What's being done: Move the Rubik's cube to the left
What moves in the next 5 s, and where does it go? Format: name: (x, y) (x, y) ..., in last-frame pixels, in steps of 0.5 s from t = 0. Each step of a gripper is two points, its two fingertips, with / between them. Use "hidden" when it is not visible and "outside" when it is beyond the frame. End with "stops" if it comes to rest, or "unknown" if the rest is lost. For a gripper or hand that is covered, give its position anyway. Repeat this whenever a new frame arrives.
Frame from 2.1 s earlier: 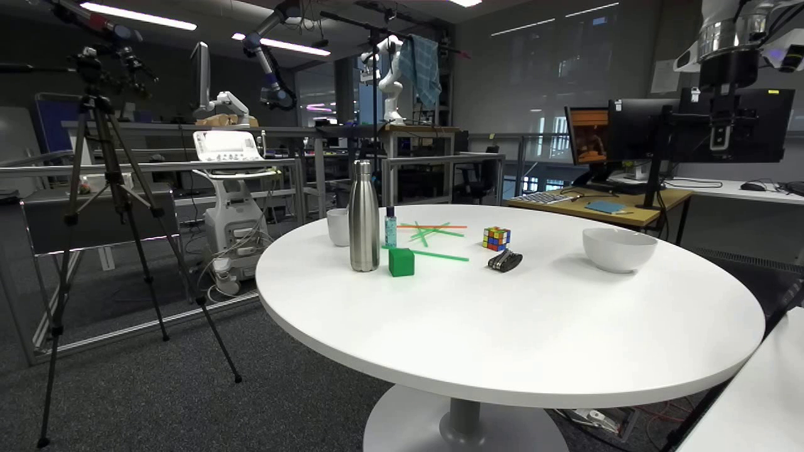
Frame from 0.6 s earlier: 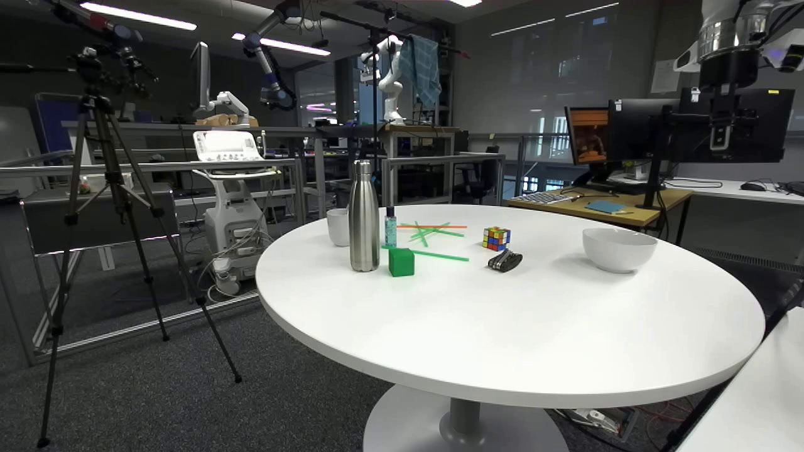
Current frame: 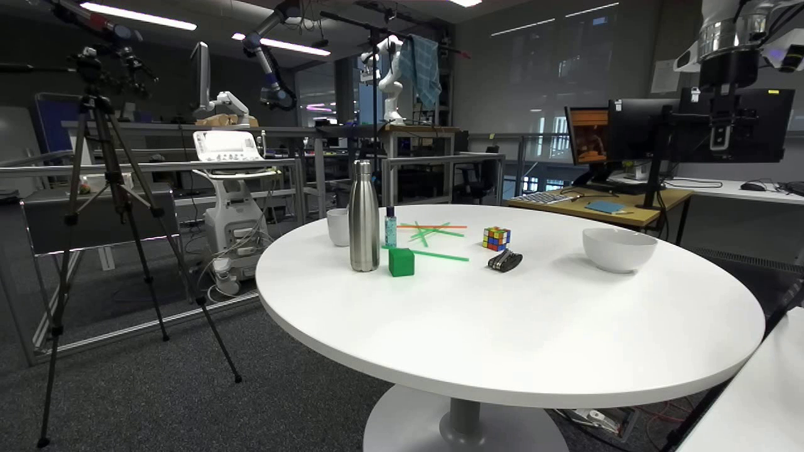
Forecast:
gripper: (718, 156)/(718, 152) (718, 156)/(718, 152) (718, 156)/(718, 152) (718, 156)/(718, 152) (718, 156)/(718, 152) (718, 156)/(718, 152) (718, 156)/(718, 152) (718, 155)/(718, 151) (696, 159)/(699, 158) (680, 167)/(691, 167) (654, 172)/(679, 173)

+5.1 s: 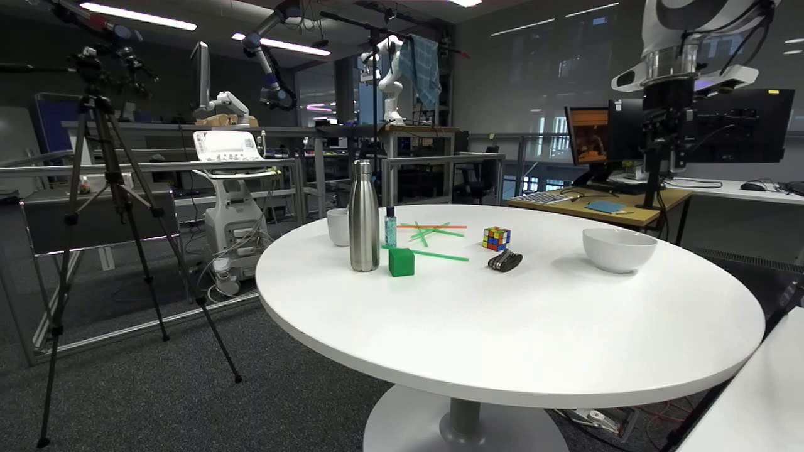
gripper: (650, 173)/(675, 173) (614, 181)/(646, 179) (585, 185)/(617, 183) (565, 185)/(595, 184) (549, 188)/(577, 187) (548, 188)/(577, 187) (530, 184)/(554, 192) (512, 185)/(534, 197) (501, 191)/(523, 203) (500, 199)/(521, 211) (491, 204)/(512, 216)

